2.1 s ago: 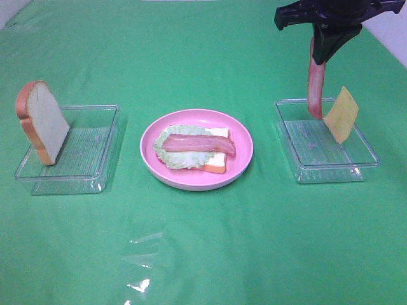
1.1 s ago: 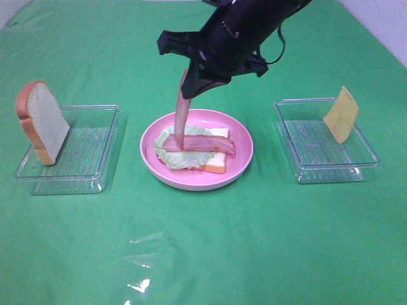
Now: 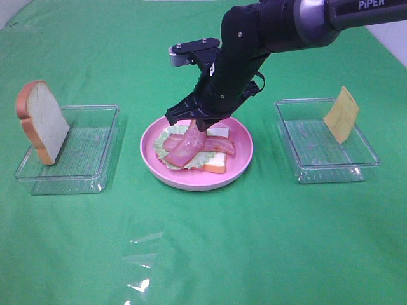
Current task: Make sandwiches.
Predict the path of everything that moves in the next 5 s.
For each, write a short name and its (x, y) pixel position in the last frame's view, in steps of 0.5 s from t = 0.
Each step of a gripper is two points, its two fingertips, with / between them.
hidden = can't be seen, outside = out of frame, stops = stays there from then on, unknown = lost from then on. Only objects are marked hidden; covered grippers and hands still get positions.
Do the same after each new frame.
right gripper: (199, 128)/(202, 131) (184, 137)/(224, 121) (225, 111)/(273, 93) (271, 83)/(324, 63) (308, 68)/(358, 54) (344, 56)/(389, 51) (358, 54)/(405, 56) (340, 72)/(395, 76) (327, 95)/(378, 99) (323, 109)/(368, 112) (332, 110)/(359, 112)

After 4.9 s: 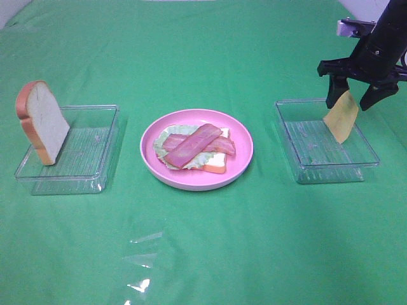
yellow cheese slice: (342, 115) (340, 114) (341, 112) (346, 87) (305, 78) (264, 69) (231, 96) (199, 125) (190, 140) (198, 143) (201, 144)
right gripper: (329, 108)/(364, 111) (341, 115)/(346, 117) (343, 112)/(346, 114) (348, 88)/(351, 90) (307, 79)/(310, 81) (265, 69)/(269, 72) (234, 95)/(238, 97) (204, 124)/(207, 125) (190, 140)/(204, 137) (193, 145)/(228, 131) (207, 129)/(258, 105)

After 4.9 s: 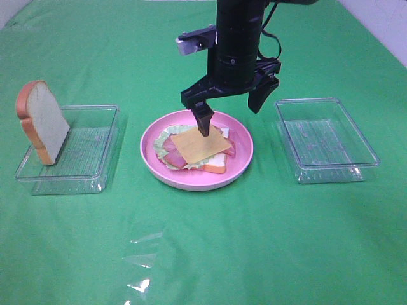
right gripper: (205, 136)/(255, 113) (213, 110)/(265, 83) (266, 142)/(323, 106) (303, 166)/(364, 125) outside outside outside outside outside outside outside

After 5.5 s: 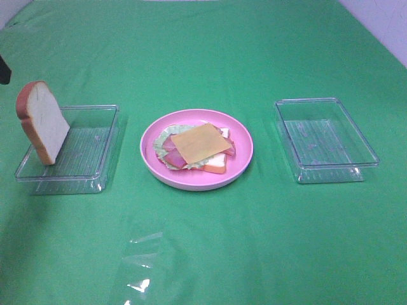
white bread slice: (43, 122) (43, 122) (43, 122) (43, 122) (42, 104) (74, 64) (120, 71) (167, 103) (201, 128) (194, 132) (182, 137)
left gripper: (7, 83)/(0, 90) (47, 92)/(3, 99) (58, 109)/(14, 115) (46, 111)/(25, 113) (43, 92)/(23, 96) (71, 50)/(52, 57) (116, 57)/(98, 64) (163, 90)/(147, 96) (198, 115)/(183, 122) (193, 114)/(166, 119) (180, 109)/(127, 105)

